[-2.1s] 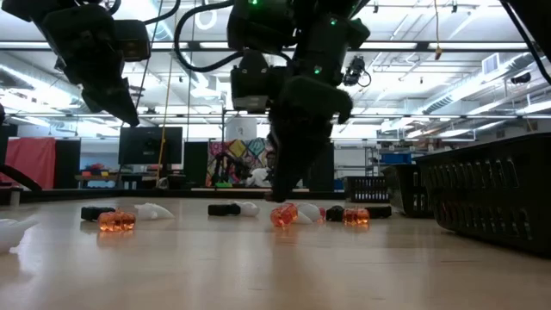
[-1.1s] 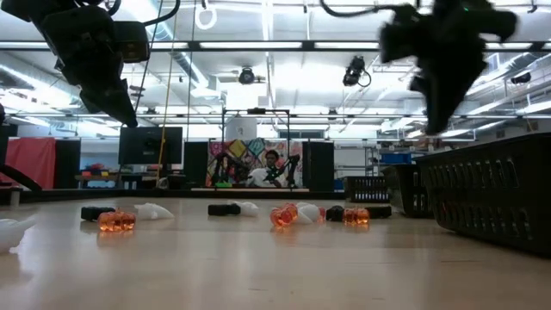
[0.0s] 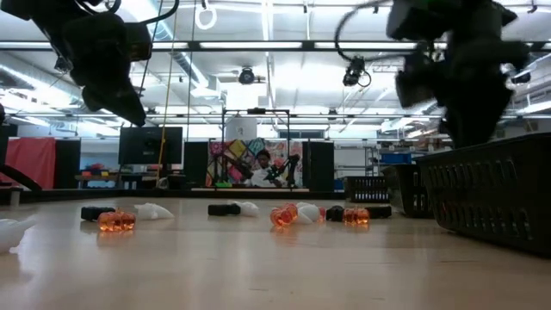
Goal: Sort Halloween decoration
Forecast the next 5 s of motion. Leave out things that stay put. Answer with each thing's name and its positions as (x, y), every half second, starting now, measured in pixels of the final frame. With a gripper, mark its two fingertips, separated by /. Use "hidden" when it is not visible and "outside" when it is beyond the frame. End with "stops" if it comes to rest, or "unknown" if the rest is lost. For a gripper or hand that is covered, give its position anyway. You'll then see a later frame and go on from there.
black figurine: (376, 212) (376, 212) (376, 212) (376, 212) (379, 212) (381, 212) (358, 168) (341, 134) hidden hidden hidden
robot's right gripper: (472, 166)/(467, 175) (363, 122)/(360, 133) (363, 184)/(350, 186) (381, 223)/(361, 219) (378, 222)/(362, 219) (362, 221)/(361, 220) (343, 174)/(343, 174) (347, 70)/(346, 71) (521, 60)/(520, 60) outside (462, 99)/(454, 106)

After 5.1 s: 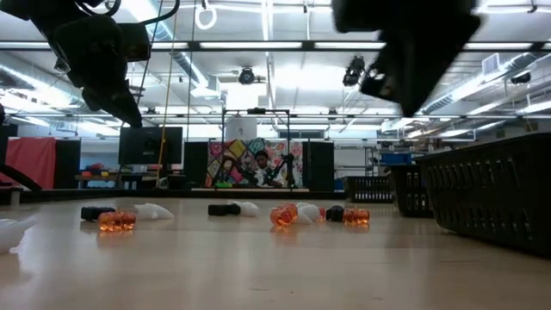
orange pumpkin stack: (356, 216) (356, 216) (356, 216) (356, 216) (356, 216) (356, 216) (353, 206) (346, 180) (357, 126) hidden hidden
robot's left gripper: (138, 126)/(138, 121) (140, 125)/(140, 119) (141, 124)/(140, 119) (130, 132)/(129, 128) (122, 136)/(121, 132) (122, 136)/(121, 132) (121, 136)/(120, 132) (121, 136)/(120, 132) (121, 136)/(119, 132) (143, 122)/(143, 115) (173, 107)/(175, 98)
robot's right gripper: (417, 106)/(411, 113) (341, 113)/(331, 128) (333, 125)/(328, 141) (349, 165)/(344, 170) (352, 195)/(348, 198) (352, 223)/(347, 222) (357, 225)/(354, 223) (343, 198)/(339, 197) (357, 130)/(353, 132) (425, 143)/(420, 144) (462, 188)/(454, 188)

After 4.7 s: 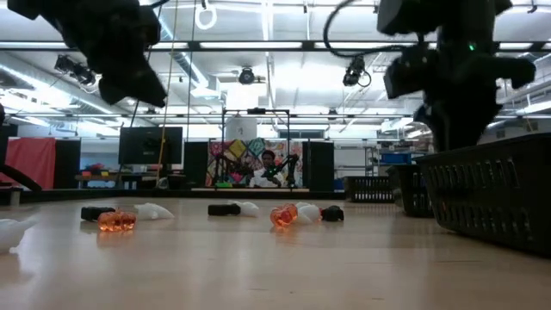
orange pumpkin stack: (283, 215) (283, 215) (283, 215) (283, 215) (283, 215) (283, 215) (281, 215) (280, 209) (290, 181) (319, 131) hidden
white ghost figurine: (304, 214) (304, 214) (304, 214) (306, 214) (308, 214) (312, 215) (320, 216) stops
robot's left gripper: (163, 105)/(164, 96) (174, 119)/(175, 110) (172, 124)/(172, 116) (163, 120)/(163, 111) (157, 112)/(156, 104) (158, 114)/(156, 106) (159, 114)/(159, 106) (159, 114)/(159, 107) (156, 116)/(156, 110) stops
robot's right gripper: (449, 169)/(442, 171) (460, 178)/(451, 182) (342, 124)/(340, 135) (263, 135)/(257, 150) (287, 197)/(266, 194) (293, 225)/(274, 220) (285, 227)/(271, 224) (284, 222)/(276, 220) (292, 196)/(286, 196) (337, 118)/(331, 121) (444, 137)/(435, 141)

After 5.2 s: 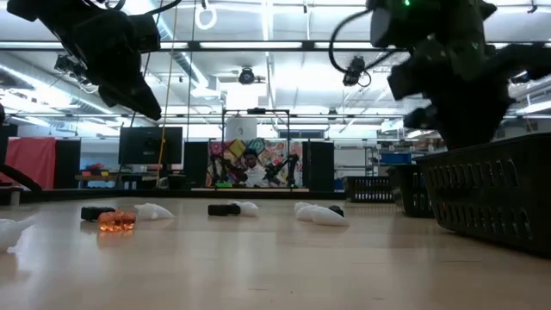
robot's right gripper: (473, 165)/(463, 168) (490, 183)/(473, 187) (389, 116)/(383, 125) (299, 168)/(298, 174) (298, 209)/(298, 209) (292, 217)/(292, 215) (291, 217)/(290, 216) (291, 198)/(289, 198) (297, 150)/(296, 154) (301, 188)/(296, 191) (296, 213)/(296, 214)

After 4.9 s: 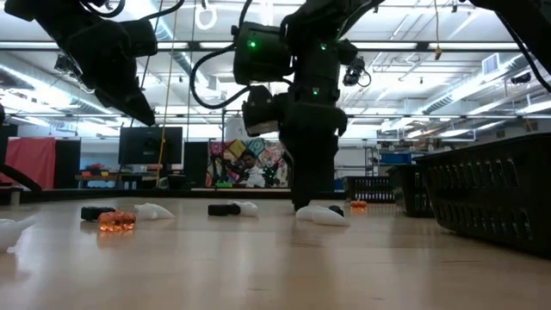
white ghost figurine: (300, 208) hidden hidden (315, 199) (321, 174) (341, 159) (354, 152) hidden hidden hidden hidden
robot's left gripper: (152, 124)/(151, 120) (150, 125)/(150, 121) (150, 125)/(150, 121) (149, 125)/(149, 122) (149, 125)/(149, 122) (149, 125)/(149, 122) (152, 124)/(153, 119) (156, 121)/(160, 115) (158, 120)/(162, 114) (161, 117)/(164, 112) (163, 115)/(165, 110)
robot's right gripper: (299, 209)/(297, 210) (302, 226)/(301, 224) (301, 211)/(300, 210) (304, 200)/(303, 201) (310, 172)/(309, 174) (337, 146)/(336, 147) (363, 163)/(363, 163) (376, 182)/(377, 182) (372, 171)/(376, 173) (331, 140)/(336, 144) (335, 163)/(345, 167)

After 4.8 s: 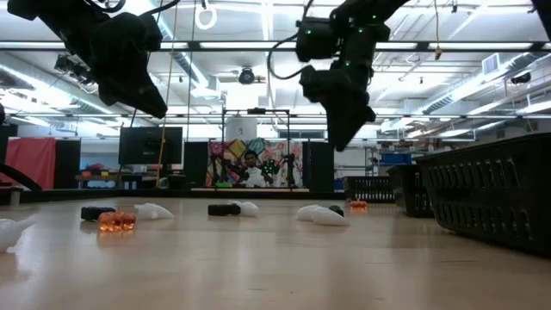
robot's left gripper: (162, 116)/(164, 111) (163, 115)/(165, 110) (163, 115)/(165, 110) (163, 115)/(165, 110) (169, 110)/(171, 104) (176, 99)/(179, 91) (179, 93)/(182, 83) stops
robot's right gripper: (330, 145)/(337, 150) (344, 188)/(355, 189) (356, 204)/(364, 203) (364, 218)/(369, 216) (356, 216)/(363, 214) (356, 213)/(365, 212) (358, 212)/(363, 212) (358, 213)/(357, 212) (345, 207)/(346, 205) (349, 212)/(349, 209) (349, 211)/(349, 210)

